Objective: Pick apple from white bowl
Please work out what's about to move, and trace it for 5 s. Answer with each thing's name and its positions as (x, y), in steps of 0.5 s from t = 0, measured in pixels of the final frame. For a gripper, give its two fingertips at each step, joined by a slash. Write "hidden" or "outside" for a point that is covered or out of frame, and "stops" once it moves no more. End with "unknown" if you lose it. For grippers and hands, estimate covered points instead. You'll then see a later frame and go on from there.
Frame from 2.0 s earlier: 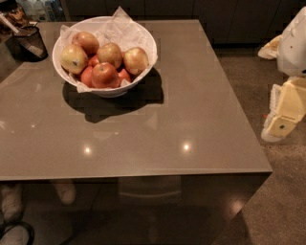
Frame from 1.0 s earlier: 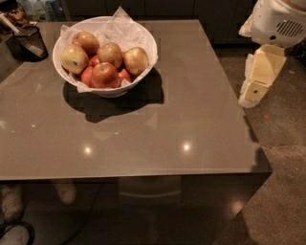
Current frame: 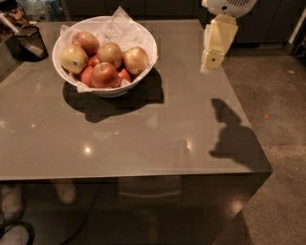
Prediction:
robot gripper: (206, 72)/(203, 4) (197, 67)/(195, 3) (176, 55)/(175, 1) (167, 50)/(165, 4) (159, 45)/(155, 7) (153, 47)/(148, 11) (148, 49)/(142, 15) (143, 52)/(136, 18) (142, 55)/(134, 21) (141, 59)/(134, 24) (141, 62)/(136, 28)

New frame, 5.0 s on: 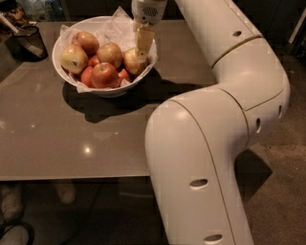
robot gripper: (141, 62)/(136, 28) (141, 62)/(137, 30) (139, 62)/(138, 30) (137, 65)/(137, 33) (133, 69)/(135, 38) (133, 72)/(136, 42) (135, 73)/(138, 45) (136, 75)/(139, 48) stops

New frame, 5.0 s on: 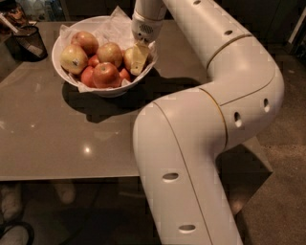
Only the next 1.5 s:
yellow-red apple: (136, 59) (131, 50) (129, 43) (128, 40)
robot gripper: (135, 74)/(138, 50) (131, 66)/(134, 41) (130, 60)/(131, 33) (130, 57)/(131, 30)

